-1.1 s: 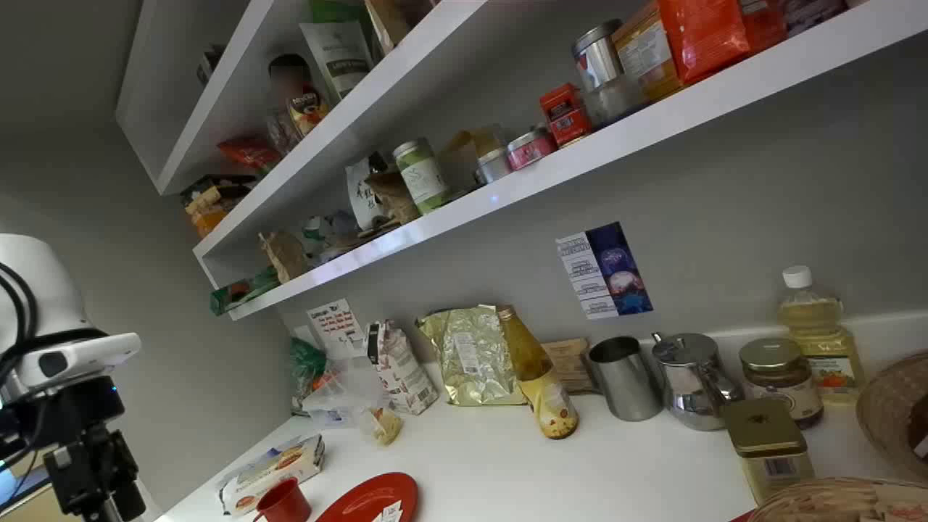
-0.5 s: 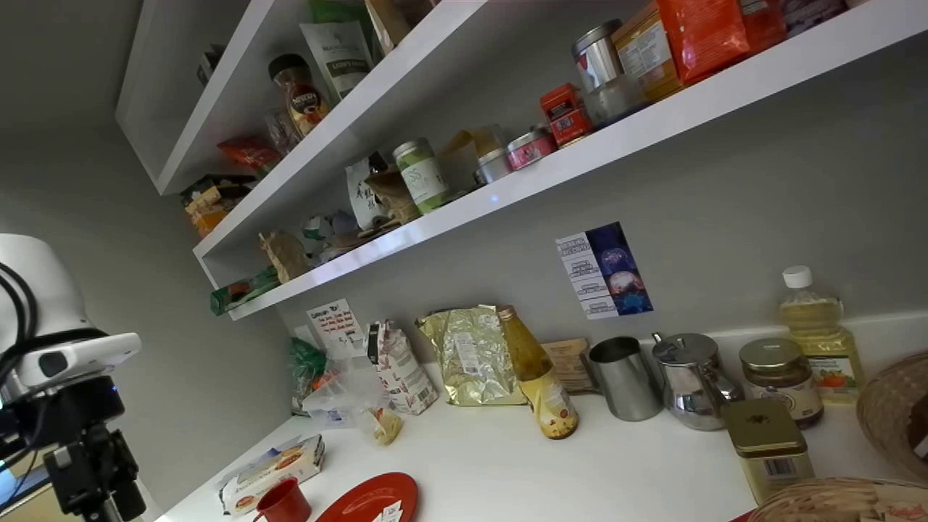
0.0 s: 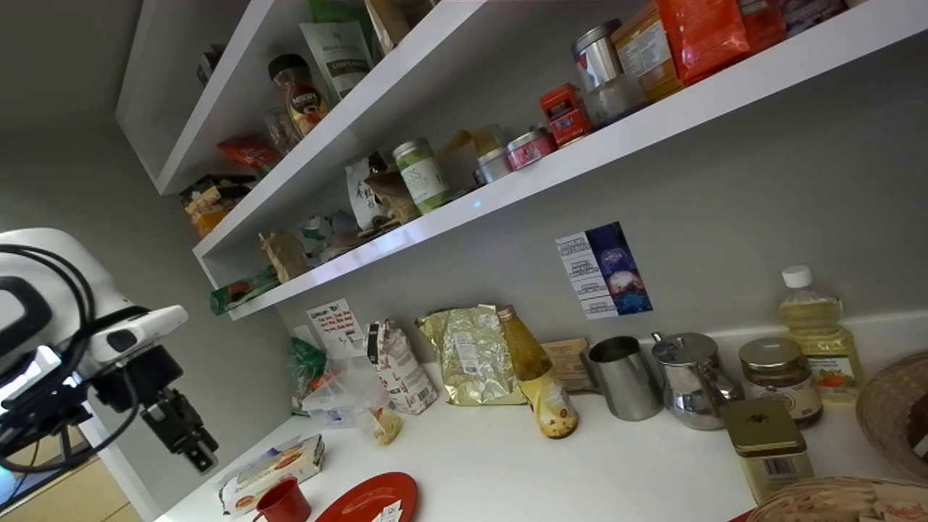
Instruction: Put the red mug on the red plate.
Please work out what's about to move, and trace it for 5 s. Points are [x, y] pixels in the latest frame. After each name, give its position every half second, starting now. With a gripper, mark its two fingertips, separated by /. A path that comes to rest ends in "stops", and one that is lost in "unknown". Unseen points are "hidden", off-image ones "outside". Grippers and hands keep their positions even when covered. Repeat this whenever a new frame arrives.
red mug: [284, 506] [284, 506] [284, 506] [284, 506] [284, 506] [284, 506] [284, 506] [284, 506] [285, 508] [297, 503] [320, 476]
gripper: [213, 469]/[215, 453] [249, 452]/[233, 444] [254, 455]/[230, 454] [264, 485]/[236, 490] [269, 492]/[243, 497] [285, 479]/[263, 485] [294, 486]/[273, 491] [297, 496]/[277, 501] [304, 508]/[294, 510] [307, 506]/[306, 507] [335, 469]/[333, 469]

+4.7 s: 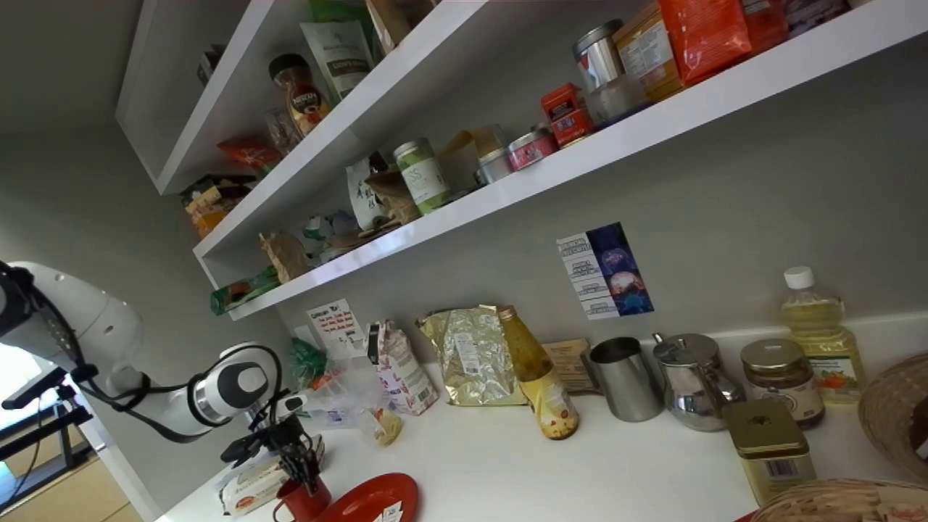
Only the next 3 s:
red mug: [303, 499] [335, 460] [351, 486] [348, 500] [341, 503] [328, 510] [320, 518]
gripper: [318, 495]/[316, 495] [349, 456]/[347, 456] [364, 486]/[363, 486] [361, 512]/[360, 511] [354, 509]/[353, 508] [341, 516]/[341, 516] outside

